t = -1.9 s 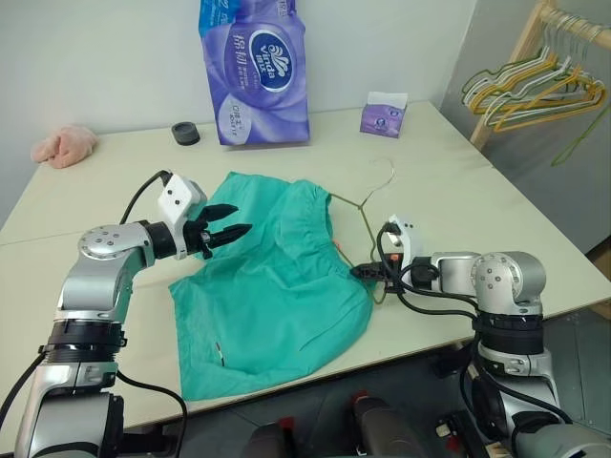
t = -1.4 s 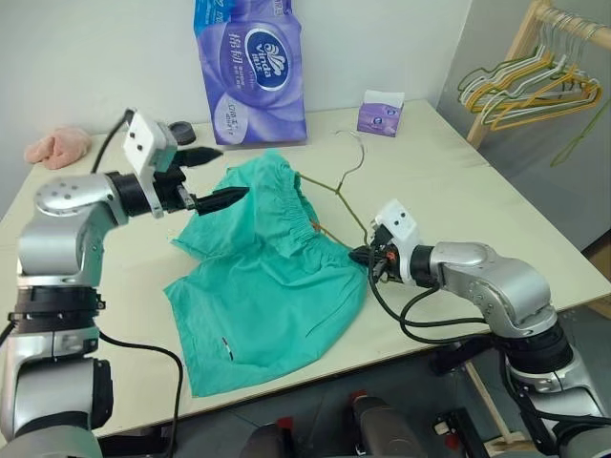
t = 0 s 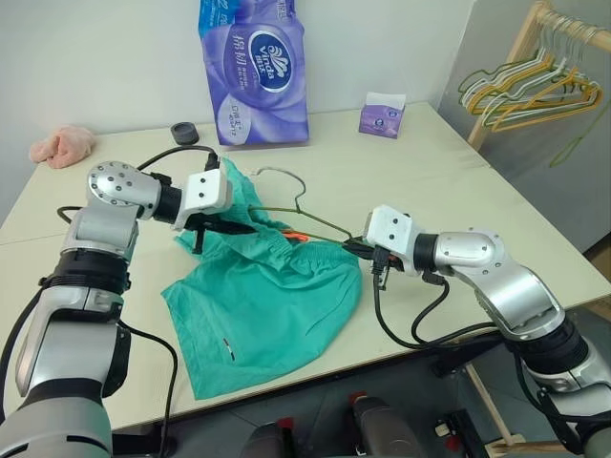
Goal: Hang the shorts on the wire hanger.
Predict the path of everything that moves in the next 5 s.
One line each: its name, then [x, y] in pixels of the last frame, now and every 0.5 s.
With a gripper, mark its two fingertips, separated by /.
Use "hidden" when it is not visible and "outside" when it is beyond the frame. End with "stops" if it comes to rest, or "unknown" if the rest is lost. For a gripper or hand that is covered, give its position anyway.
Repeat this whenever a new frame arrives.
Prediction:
teal shorts: [260, 288] [258, 287] [256, 285] [268, 278] [284, 275] [298, 292] [300, 302] [303, 302] [309, 298] [314, 295] [317, 290]
olive green wire hanger: [294, 216] [294, 195] [294, 176] [292, 173] [289, 174] [285, 176] [288, 177] [291, 180] [295, 186] [295, 194] [291, 199]
left gripper: [258, 231]/[252, 227] [255, 228]/[250, 224] [253, 224]/[248, 220] [254, 225]/[249, 221] [251, 230]/[246, 226] [249, 237]/[244, 233] [255, 237]/[250, 233] [258, 238]/[253, 234] [258, 247]/[253, 243] [255, 257]/[250, 253] [250, 261]/[245, 257]
right gripper: [341, 246]/[345, 241] [347, 263]/[362, 248] [340, 276]/[365, 257] [352, 263]/[365, 252] [367, 248]/[371, 245] [371, 266]/[377, 257] [364, 282]/[378, 262] [353, 275]/[375, 260] [369, 253]/[380, 245] [380, 237]/[385, 232] [386, 228]/[391, 222]

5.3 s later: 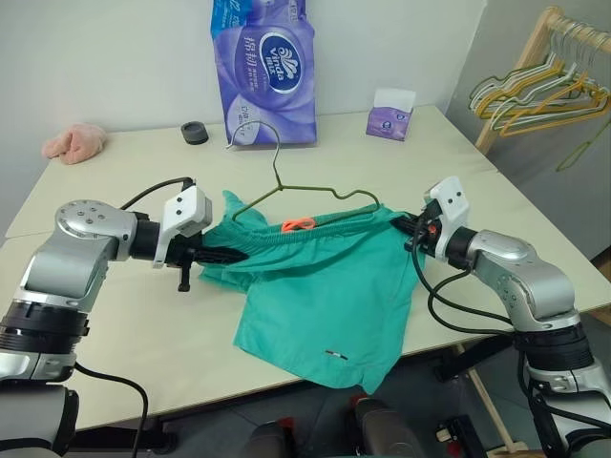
teal shorts: [320, 286] [331, 280] [332, 279] [339, 256] [332, 264] [330, 268] [331, 270] [332, 271] [332, 273] [329, 270] [344, 257]
olive green wire hanger: [291, 198] [295, 193] [291, 202] [280, 192] [272, 210] [276, 225] [281, 229] [283, 230] [286, 229] [301, 217] [377, 198]
left gripper: [249, 257]/[244, 253] [253, 256]/[248, 252] [245, 259]/[241, 255] [244, 247]/[240, 243] [241, 254]/[237, 250] [240, 261]/[236, 256] [245, 262]/[241, 257] [248, 261]/[244, 256] [252, 256]/[247, 245] [246, 233]/[234, 200] [221, 222]/[202, 196]
right gripper: [389, 221]/[394, 217] [399, 202]/[404, 195] [396, 204]/[394, 193] [392, 177]/[390, 163] [375, 205]/[376, 186] [359, 227]/[365, 202] [355, 235]/[358, 212] [354, 245]/[357, 229] [352, 253]/[356, 244] [354, 257]/[359, 251] [394, 259]/[399, 255]

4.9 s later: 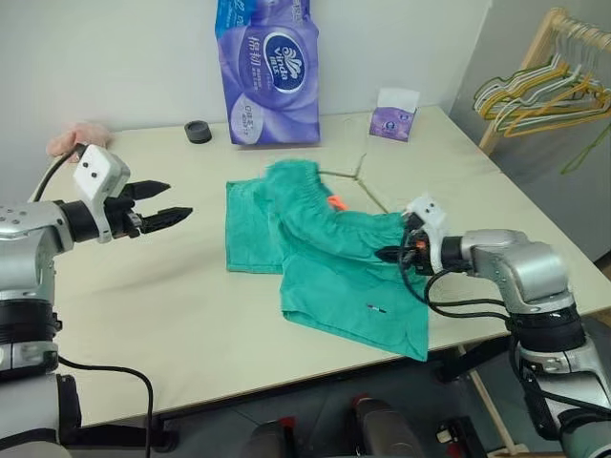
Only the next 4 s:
teal shorts: [327, 254] [412, 269] [559, 267] [590, 256] [590, 254] [586, 254] [581, 254] [580, 248] [584, 255]
olive green wire hanger: [349, 194] [489, 216] hidden hidden hidden hidden hidden hidden hidden
left gripper: [193, 210]/[171, 186] [333, 268]/[326, 236] [408, 246]/[400, 211] [420, 224]/[406, 188] [467, 198]/[452, 156] [499, 178]/[485, 136] [518, 166]/[503, 125] [517, 167]/[502, 125] [438, 147]/[414, 114]
right gripper: [373, 253]/[378, 249] [475, 283]/[480, 279] outside outside outside outside outside outside [470, 150]/[527, 124]

